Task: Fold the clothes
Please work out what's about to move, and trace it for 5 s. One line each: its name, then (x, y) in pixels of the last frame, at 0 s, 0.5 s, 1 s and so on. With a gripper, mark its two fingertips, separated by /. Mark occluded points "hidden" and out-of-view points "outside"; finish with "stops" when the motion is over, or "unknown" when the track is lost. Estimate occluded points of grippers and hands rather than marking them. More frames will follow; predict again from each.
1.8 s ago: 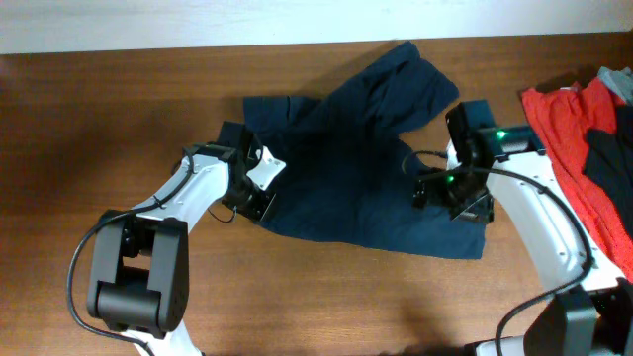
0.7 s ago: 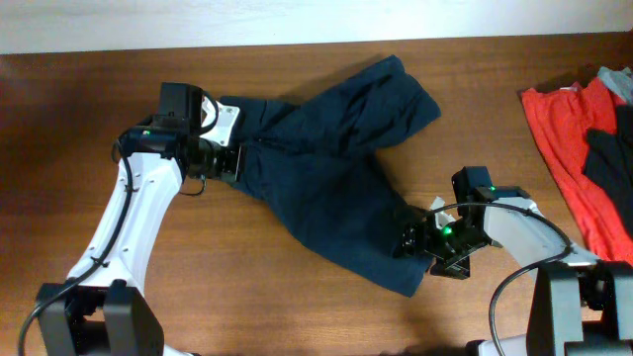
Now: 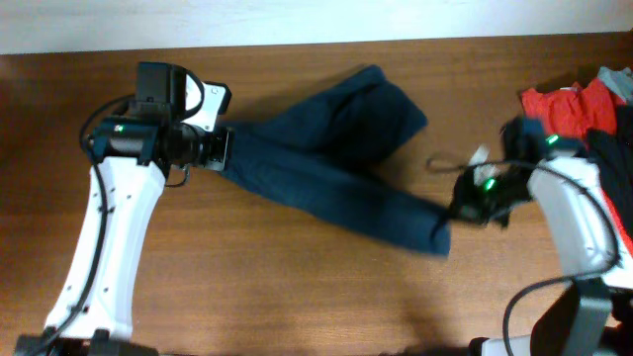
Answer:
navy blue shorts: (331, 156) (316, 158) (315, 162) (314, 164) (313, 162) (311, 154) (319, 155) (309, 162) (312, 132) (357, 113) (374, 167)
robot's left gripper: (224, 147)/(224, 147) (215, 144)/(215, 144) (214, 142)/(214, 142) (214, 141)/(214, 141) (214, 141)/(214, 141) (212, 132)/(212, 132) (205, 137)/(205, 137) (177, 127)/(177, 127) (168, 36)/(168, 36) (255, 46)/(255, 46) (226, 127)/(232, 128)
robot's right gripper: (446, 217)/(446, 217) (446, 166)/(478, 181) (419, 207)/(455, 220) (387, 243)/(419, 255) (395, 245)/(401, 248) (432, 223)/(432, 223) (464, 183)/(464, 184) (502, 121)/(502, 121) (537, 78)/(537, 78) (531, 72)/(532, 72) (506, 138)/(507, 138)

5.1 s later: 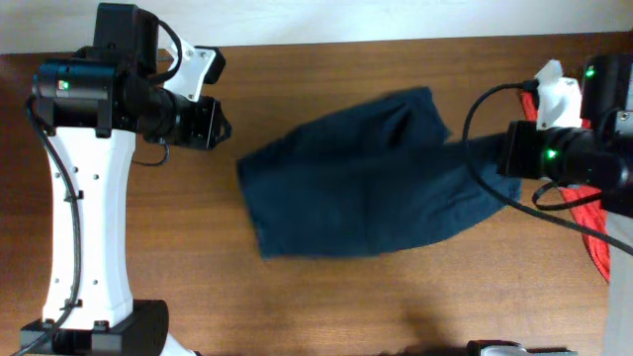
navy blue shorts: (372, 184) (386, 188) (384, 188) (384, 188) (381, 186) (369, 177) (357, 168) (338, 169) (324, 173) (319, 173) (318, 173)
robot's left gripper: (222, 131)/(231, 132) (215, 127)/(224, 128) (223, 151)/(232, 152) (284, 222)/(302, 224) (303, 229)/(324, 229) (317, 235)/(317, 235) (259, 210)/(259, 210) (229, 183)/(229, 183) (224, 192)/(224, 192) (193, 143)/(217, 137) (237, 147)/(250, 148)
robot's right gripper: (498, 145)/(499, 145) (460, 115)/(461, 115) (456, 108)/(456, 108) (457, 113)/(458, 113) (457, 113)/(458, 114) (457, 113)/(458, 113) (453, 74)/(453, 74) (410, 87)/(410, 87) (397, 91)/(405, 92) (418, 104)/(436, 110) (405, 128)/(425, 133)

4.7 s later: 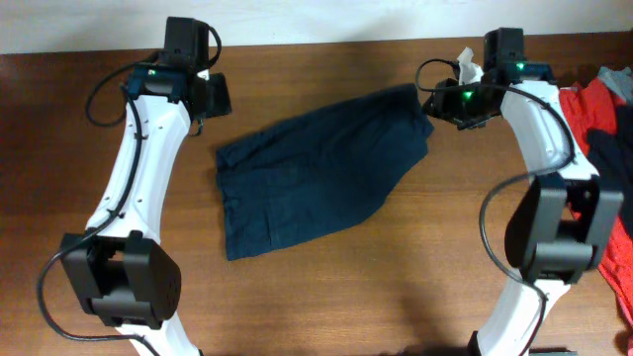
navy blue shorts: (318, 173) (318, 173) (318, 171) (315, 164) (311, 158) (314, 151) (343, 145) (378, 146) (377, 146) (363, 147) (318, 150)
robot's left gripper: (200, 106)/(219, 103) (240, 166)/(262, 169) (255, 166)/(255, 166) (252, 119)/(252, 119) (252, 131)/(252, 131) (251, 133)/(251, 133) (253, 129)/(253, 129) (241, 115)/(243, 115) (311, 152)/(313, 152) (287, 166)/(287, 166) (235, 168)/(236, 168)
robot's right gripper: (423, 109)/(441, 116) (389, 133)/(416, 137) (387, 143)/(412, 147) (386, 141)/(411, 144) (386, 144)/(406, 146) (413, 143)/(413, 143) (450, 118)/(451, 118) (457, 128)/(478, 134) (417, 134)/(421, 135) (418, 176)/(418, 176) (419, 180)/(419, 180)

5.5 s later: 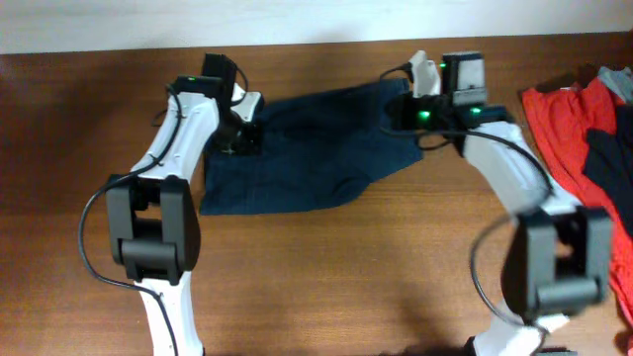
navy blue shorts: (309, 150) (318, 154) (338, 178) (338, 178) (337, 179) (336, 180) (335, 180) (334, 181) (334, 182) (339, 185) (332, 187)
robot's left gripper: (261, 153)/(266, 153) (276, 163)/(281, 164) (263, 182)/(269, 183) (263, 184)/(269, 185) (259, 187)/(261, 187) (247, 176)/(255, 176) (210, 176)/(236, 169) (212, 207)/(248, 191) (198, 186)/(228, 171) (231, 178)/(256, 172) (268, 193)/(269, 193)
robot's right gripper: (382, 106)/(383, 106) (383, 167)/(383, 167) (398, 199)/(399, 199) (388, 169)/(388, 169) (468, 162)/(468, 162) (457, 145)/(457, 146) (368, 163)/(374, 163) (357, 185)/(362, 185) (358, 191)/(363, 191) (371, 201)/(375, 201) (375, 201)/(378, 201)

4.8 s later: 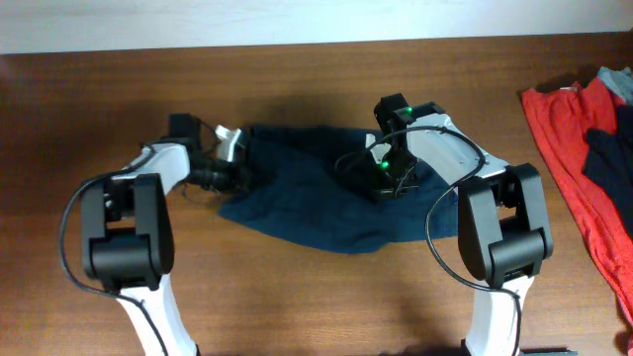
navy blue shorts: (345, 188) (313, 186) (295, 154) (319, 156) (317, 157) (280, 160) (266, 166) (312, 178) (339, 187) (346, 193) (353, 194)
robot's left gripper: (263, 182)/(271, 181) (229, 170)/(230, 170) (259, 126)/(260, 126) (281, 136)/(282, 136) (245, 133)/(246, 133) (210, 136)/(211, 136) (215, 117)/(216, 117) (261, 124)/(262, 124) (301, 147)/(302, 147) (308, 152)/(309, 152) (337, 137)/(338, 138)
robot's right gripper: (374, 201)/(378, 200) (374, 193)/(377, 193) (386, 164)/(389, 165) (410, 147)/(413, 148) (385, 160)/(387, 160) (336, 188)/(336, 189) (297, 233)/(297, 234) (371, 166)/(372, 166) (435, 157)/(436, 157) (436, 200)/(436, 200) (419, 195)/(419, 195)

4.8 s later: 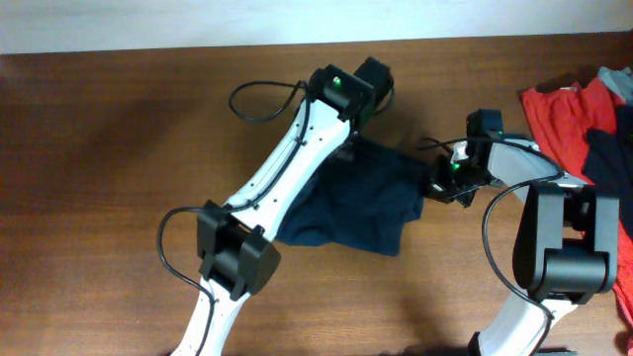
navy blue shorts: (350, 196) (357, 191) (363, 186) (368, 184) (367, 184) (366, 185) (364, 188) (383, 200) (388, 202) stops
robot's left gripper: (313, 150)/(314, 150) (360, 146)/(361, 147) (387, 181)/(388, 181) (384, 174)/(411, 184) (372, 149)/(409, 164) (314, 105)/(332, 109) (343, 169)/(348, 170) (305, 144)/(322, 145) (328, 153)/(355, 153) (290, 145)/(325, 151) (308, 196)/(341, 196)
robot's right gripper: (425, 195)/(425, 195) (417, 196)/(417, 196) (420, 202)/(420, 202) (490, 206)/(490, 206) (486, 177)/(486, 177) (399, 172)/(401, 172) (386, 219)/(386, 219) (418, 231)/(419, 231) (406, 188)/(452, 189) (407, 191)/(455, 193) (408, 194)/(456, 196)

